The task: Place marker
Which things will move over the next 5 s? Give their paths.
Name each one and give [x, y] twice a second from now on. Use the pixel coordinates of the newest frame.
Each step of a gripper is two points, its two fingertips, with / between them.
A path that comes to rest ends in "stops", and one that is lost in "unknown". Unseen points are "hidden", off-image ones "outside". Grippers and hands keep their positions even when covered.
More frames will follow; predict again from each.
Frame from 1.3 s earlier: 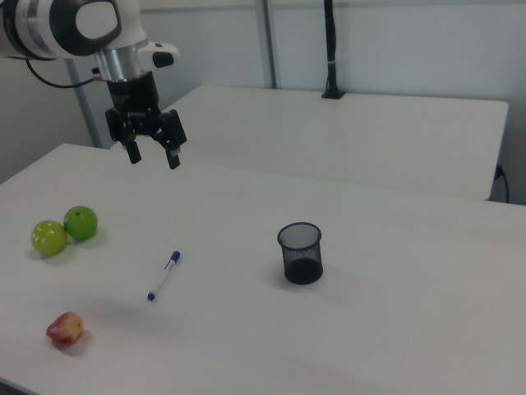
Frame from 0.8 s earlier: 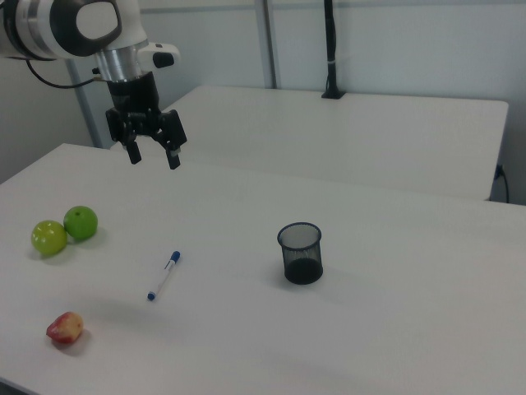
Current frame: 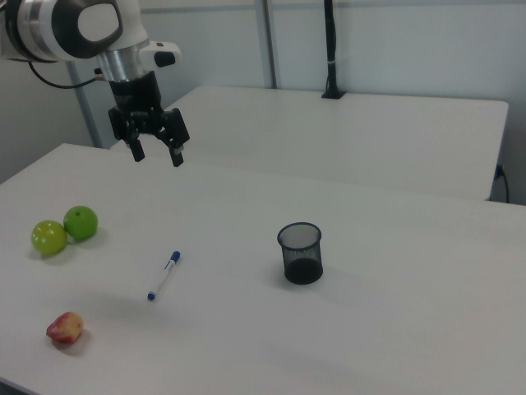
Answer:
blue and white marker: [164, 276] [164, 276] [164, 276] [164, 276] [165, 276] [166, 276] [167, 276] [164, 263] [161, 249] [168, 227] [180, 202]
gripper: [179, 165]/[144, 161] [160, 160]/[124, 158] [168, 198]/[133, 195] [181, 235]/[147, 231] [189, 256]/[156, 252] [188, 267]/[160, 263] [180, 269]/[170, 267] [178, 268]/[172, 268] [179, 254]/[172, 253] [170, 209]/[164, 209] [192, 194]/[186, 193]

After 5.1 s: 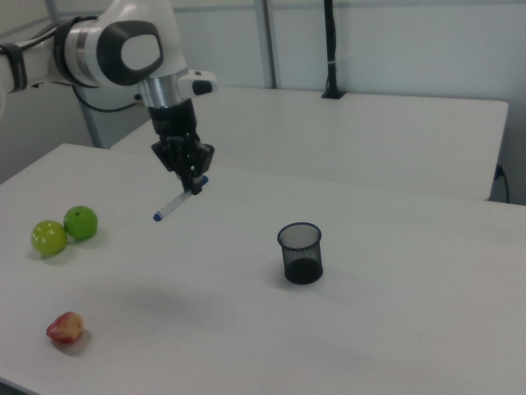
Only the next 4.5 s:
blue and white marker: [182, 198] [230, 200] [259, 201] [283, 201] [307, 202] [307, 208] [305, 216] [304, 233] [303, 245] [303, 245]
gripper: [198, 193]/[191, 192] [248, 196]/[241, 194] [294, 177]/[287, 176] [315, 180]/[309, 179] [321, 188]/[315, 186] [318, 203]/[312, 201] [318, 206]/[312, 204] [322, 211]/[303, 205] [324, 211]/[294, 200] [295, 183]/[263, 174]

